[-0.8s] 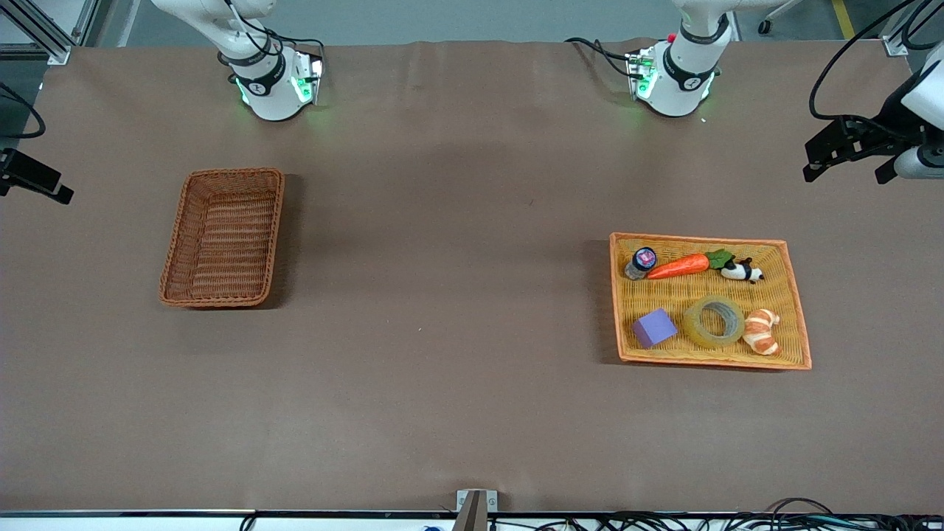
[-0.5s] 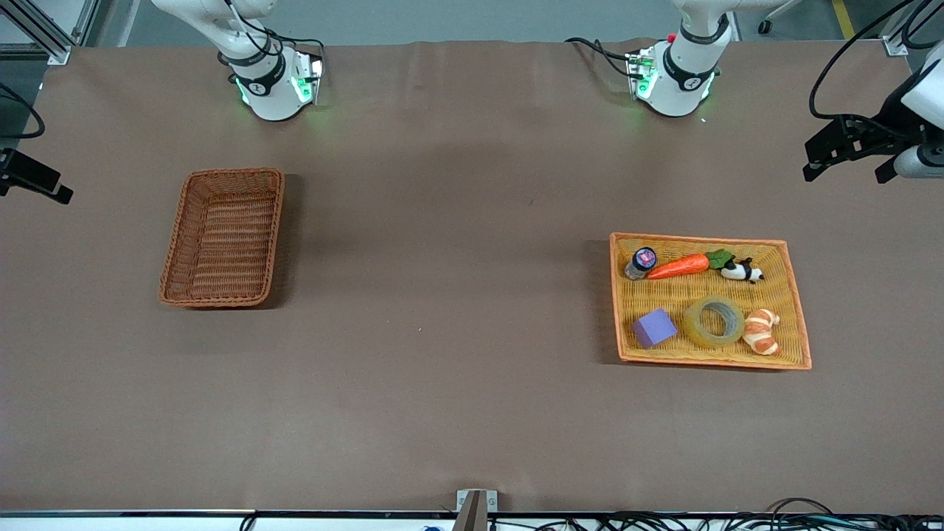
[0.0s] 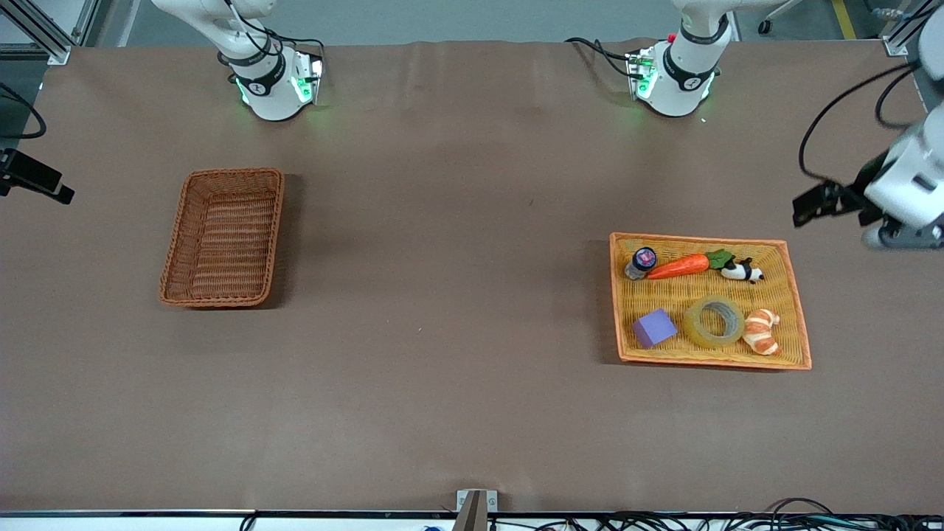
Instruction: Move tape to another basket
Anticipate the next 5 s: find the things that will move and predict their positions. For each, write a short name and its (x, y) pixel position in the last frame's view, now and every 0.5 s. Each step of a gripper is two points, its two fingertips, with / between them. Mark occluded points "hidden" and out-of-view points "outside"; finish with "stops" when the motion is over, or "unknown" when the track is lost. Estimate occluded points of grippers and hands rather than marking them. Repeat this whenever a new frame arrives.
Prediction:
yellowish tape roll: (714, 322) (714, 322) (714, 322) (713, 321) (708, 310) (655, 294) (556, 283) (458, 273) (433, 271) stops
robot's left gripper: (798, 220)/(858, 219) (749, 279)/(794, 277) (727, 303)/(758, 299) (722, 315)/(741, 308) (732, 306)/(740, 303) (677, 287)/(687, 285) (538, 268)/(548, 266) (458, 262)/(466, 260) (443, 268)/(453, 266) (450, 292)/(487, 283) (532, 324)/(576, 306)
robot's right gripper: (11, 190)/(69, 198) (11, 191)/(69, 197) (11, 191)/(69, 197) (11, 191)/(69, 197) (11, 191)/(69, 197) (11, 191)/(70, 197) (12, 191)/(70, 197) (63, 203)/(121, 202) (189, 235)/(243, 229) (279, 275)/(325, 269) (356, 280)/(396, 274)

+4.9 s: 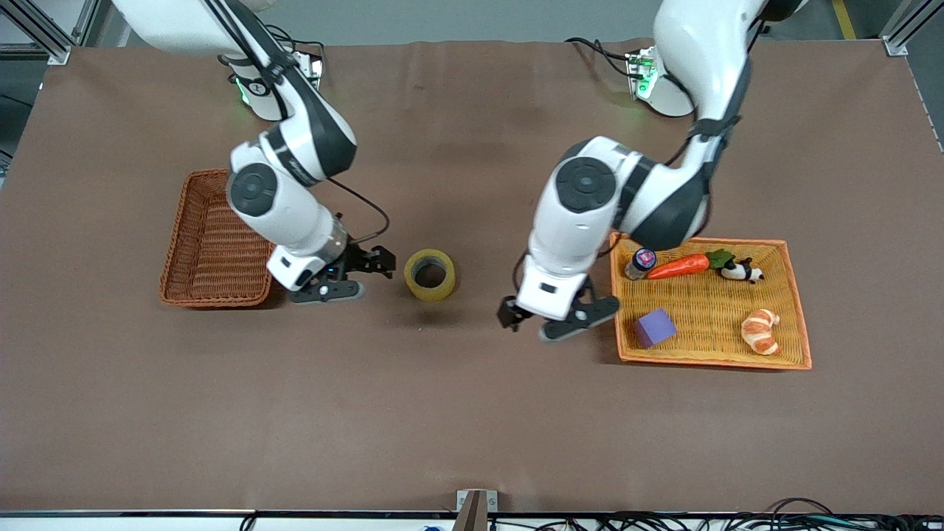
yellowish tape roll: (431, 274) (431, 274) (432, 275) (430, 276) (384, 275) (231, 255) (207, 232) (221, 235) (233, 237) stops
robot's left gripper: (514, 325)/(557, 307) (649, 299)/(703, 285) (775, 258)/(837, 247) (827, 195)/(894, 189) (788, 201)/(852, 200) (791, 209)/(855, 208) (802, 199)/(868, 199) (800, 198)/(867, 198) (799, 191)/(865, 190) (793, 190)/(858, 190) (790, 183)/(856, 183)
robot's right gripper: (346, 280)/(387, 274) (380, 280)/(419, 275) (396, 282)/(429, 277) (409, 280)/(417, 279) (359, 276)/(369, 276) (198, 262)/(208, 260) (179, 242)/(189, 240) (202, 240)/(211, 238) (202, 244)/(219, 239) (154, 253)/(196, 241) (116, 242)/(167, 239)

